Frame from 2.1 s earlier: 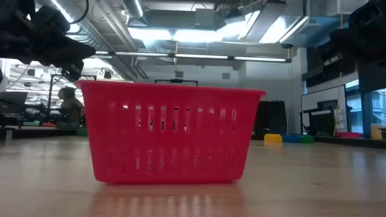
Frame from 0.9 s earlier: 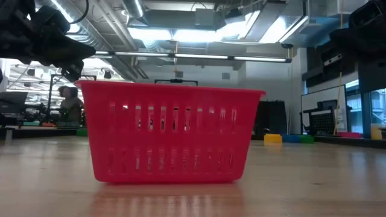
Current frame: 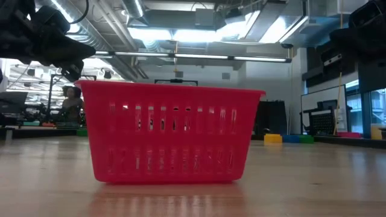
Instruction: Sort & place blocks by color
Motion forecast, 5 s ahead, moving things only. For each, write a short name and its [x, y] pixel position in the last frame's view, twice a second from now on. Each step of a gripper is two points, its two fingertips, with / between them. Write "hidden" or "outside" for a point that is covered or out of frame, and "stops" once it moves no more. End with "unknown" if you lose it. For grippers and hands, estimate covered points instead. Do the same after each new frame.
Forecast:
robot's left gripper: [95, 53]/[95, 53] [95, 53]/[95, 53] [95, 53]/[95, 53] [95, 53]/[95, 53] [95, 53]/[95, 53] outside outside outside [122, 32]/[128, 26] [108, 86]/[118, 85] [94, 114]/[106, 112]

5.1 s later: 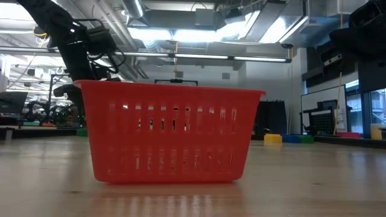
robot's left gripper: [93, 113]/[105, 112] [92, 114]/[103, 114] [100, 110]/[110, 110] [107, 107]/[117, 106] [110, 109]/[121, 106] [102, 116]/[113, 117] [104, 111]/[113, 113] [97, 111]/[111, 113] [99, 110]/[112, 113] [101, 113]/[119, 112] [92, 118]/[111, 120]

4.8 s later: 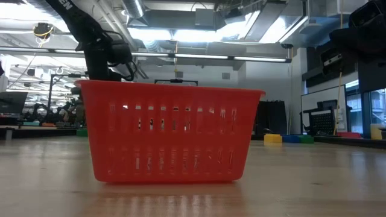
blue block: hidden hidden hidden hidden hidden hidden [126, 54] [134, 5] hidden hidden hidden
robot's left gripper: [97, 114]/[115, 115] [94, 122]/[114, 123] [95, 132]/[114, 134] [96, 133]/[112, 134] [100, 133]/[107, 134] [103, 120]/[111, 120] [128, 57]/[133, 52] [137, 9]/outside outside outside outside

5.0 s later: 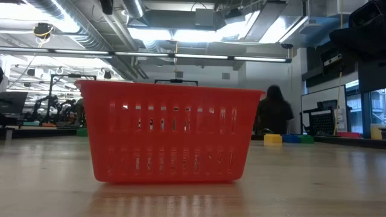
blue block: hidden hidden [174, 37] [169, 110] [180, 125] [179, 134] [171, 157] stops
robot's left gripper: outside outside [163, 52]/[159, 39] [158, 116]/[155, 109] [164, 133]/[163, 129] [163, 138]/[163, 136] [163, 140]/[164, 136] [176, 51]/[175, 33] outside outside outside

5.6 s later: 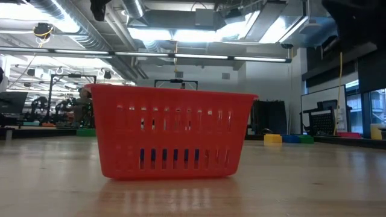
robot's right gripper: [324, 1]/[322, 3] outside outside outside outside outside [263, 4]/[268, 17] [269, 66]/[280, 69] [279, 111]/[289, 110] [277, 122]/[288, 123] [279, 132]/[290, 132]

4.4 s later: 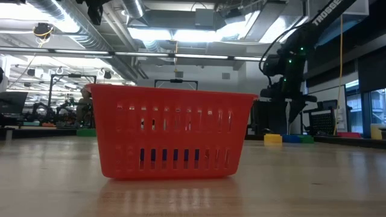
blue block: [291, 139] [291, 139] [291, 139] [291, 139] [292, 139] [291, 131] [286, 103] [281, 74] [266, 34] hidden hidden
robot's right gripper: [279, 122]/[289, 123] [279, 132]/[290, 132] [279, 132]/[290, 133] [279, 137]/[291, 138] [279, 142]/[290, 142] [281, 142]/[289, 142] [279, 136]/[286, 136] [270, 84]/[276, 86] [258, 33]/[261, 39] outside outside

